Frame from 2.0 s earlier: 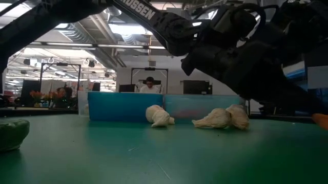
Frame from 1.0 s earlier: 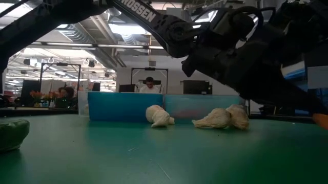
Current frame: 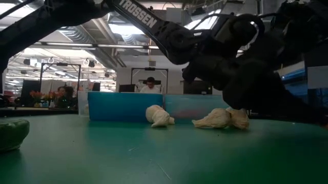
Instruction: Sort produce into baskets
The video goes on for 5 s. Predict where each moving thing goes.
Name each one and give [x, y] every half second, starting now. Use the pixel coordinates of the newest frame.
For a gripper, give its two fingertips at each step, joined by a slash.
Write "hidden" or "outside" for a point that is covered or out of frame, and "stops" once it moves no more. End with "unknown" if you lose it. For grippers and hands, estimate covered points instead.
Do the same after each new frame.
orange carrot: [327, 126] [325, 126] hidden hidden [320, 111] [264, 102] [204, 65] [194, 81] [196, 96] [196, 114] [196, 114]
robot's left gripper: [326, 117]/outside outside outside [326, 121]/[327, 120] [304, 109]/[304, 109] [225, 87]/[225, 87] [176, 42]/[177, 42] [176, 70]/[177, 70] [174, 84]/[178, 85] [187, 60]/[193, 59] outside
robot's right gripper: [267, 54]/[262, 63] [266, 53]/[262, 62] [266, 53]/[262, 62] [267, 53]/[262, 62] [267, 54]/[262, 63] [267, 54]/[263, 63] [268, 56]/[263, 64] [269, 57]/[264, 65] [268, 57]/[264, 65] [268, 57]/[263, 65] [279, 36]/[268, 51]

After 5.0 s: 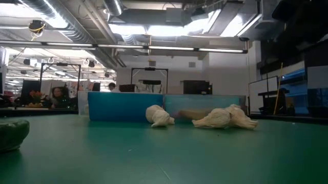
dark purple eggplant: hidden hidden hidden hidden hidden [304, 120] [282, 119] [245, 117] [237, 117] stops
garlic bulb: [214, 119] [214, 119] [214, 119] [214, 119] [214, 119] [214, 119] [208, 119] [198, 118] [195, 118] [193, 118] [191, 118]
garlic bulb: [239, 118] [239, 118] [239, 118] [239, 118] [239, 118] [239, 118] [231, 117] [217, 115] [213, 115] [212, 115] [210, 115]
robot's left gripper: outside outside outside outside outside outside outside [203, 59]/[216, 57] [229, 66]/[247, 65] [224, 95]/[243, 96] [221, 116]/[239, 119]
robot's right gripper: [279, 36]/[268, 51] [284, 39]/[269, 58] outside outside outside outside [307, 98]/[291, 115] [281, 40]/[269, 63] outside/[255, 1] outside/[256, 2] outside/[257, 3]

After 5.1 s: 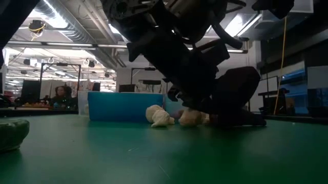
dark purple eggplant: [236, 118] [196, 94] [156, 71] [124, 61] [117, 86] [116, 104] [117, 112] stops
green pepper: [10, 135] [10, 135] [10, 135] [10, 135] [10, 135] [10, 135] [10, 135] [10, 135] [10, 135] [10, 135] [18, 134]
robot's left gripper: [221, 116]/[239, 119] [225, 107]/[238, 109] [172, 54]/[179, 55] [117, 56]/[118, 55] [111, 90]/[111, 89] [115, 87]/[116, 85] [131, 28]/[131, 16] [111, 13]/outside [79, 37]/outside [48, 55]/outside [40, 127]/outside
robot's right gripper: outside/[257, 3] outside/[258, 4] outside/[261, 6] outside/[262, 8] outside/[262, 8] outside/[262, 8] outside/[264, 1] outside outside outside outside

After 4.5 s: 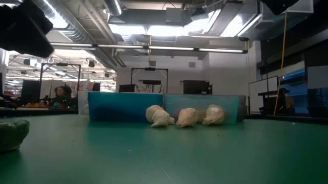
green pepper: [10, 135] [18, 134] [25, 133] [43, 130] [63, 127] [113, 90] [141, 33] [161, 30] [169, 50] [177, 70] [181, 93]
robot's left gripper: [48, 55]/outside [40, 127]/outside [66, 139]/[9, 155] [64, 140]/[29, 149] [76, 132]/[61, 135] [122, 101]/[119, 100] [146, 32]/[146, 29] [169, 34]/[171, 31] [177, 68]/[179, 65] [188, 77]/[191, 75] [187, 83]/[188, 82]
robot's right gripper: outside outside outside outside outside outside outside/[255, 15] [258, 19]/[250, 27] [246, 31]/[243, 37] [248, 32]/[244, 38] [249, 31]/[245, 38]

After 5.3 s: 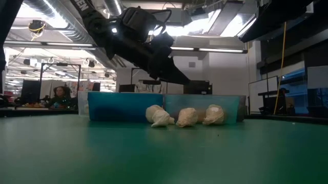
red pepper: hidden hidden hidden hidden hidden hidden [54, 98] [113, 90] [173, 73] [187, 66] [197, 99]
robot's left gripper: [187, 83]/[189, 82] [162, 83]/[156, 71] [76, 46]/outside [27, 79]/outside outside outside outside [137, 92]/[135, 94] [185, 75]/[188, 75] [188, 69]/[191, 68] [190, 74]/[194, 74]

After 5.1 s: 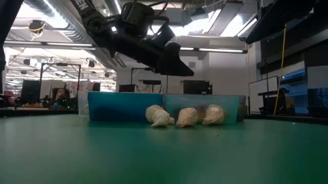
robot's left gripper: [188, 75]/[194, 74] [209, 56]/[209, 46] [267, 72]/[272, 61] [302, 75]/[306, 58] outside outside outside outside outside outside outside
robot's right gripper: [256, 30]/[249, 39] [255, 25]/[247, 35] outside outside outside outside outside outside outside outside outside

